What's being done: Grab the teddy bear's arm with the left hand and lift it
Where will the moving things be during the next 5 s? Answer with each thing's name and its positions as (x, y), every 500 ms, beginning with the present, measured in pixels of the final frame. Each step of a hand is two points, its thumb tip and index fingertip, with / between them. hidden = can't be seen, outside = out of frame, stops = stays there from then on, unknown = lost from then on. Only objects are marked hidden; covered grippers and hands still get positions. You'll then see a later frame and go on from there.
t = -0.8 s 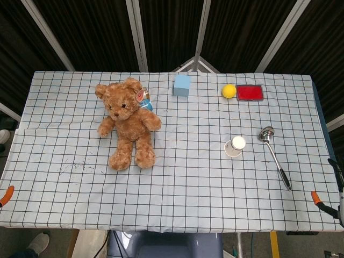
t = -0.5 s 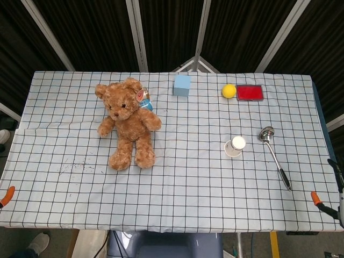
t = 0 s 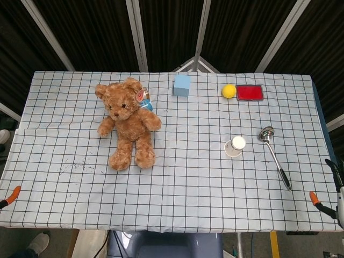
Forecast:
left hand: (20, 187)/(0, 157) (43, 180)/(29, 152) (62, 165)/(53, 141) (77, 141)/(70, 123) (98, 136)/(90, 119) (110, 134)/(101, 118) (116, 133)/(107, 119) (113, 130)/(106, 119) (111, 127)/(104, 118) (110, 127)/(103, 119) (110, 129)/(103, 121)

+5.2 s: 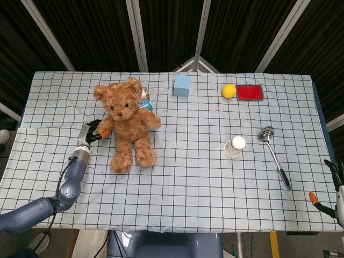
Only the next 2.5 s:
left hand: (110, 130)/(103, 121) (111, 131)/(104, 121) (112, 131)/(105, 122) (116, 133)/(107, 119) (120, 138)/(107, 114) (113, 140)/(100, 105)

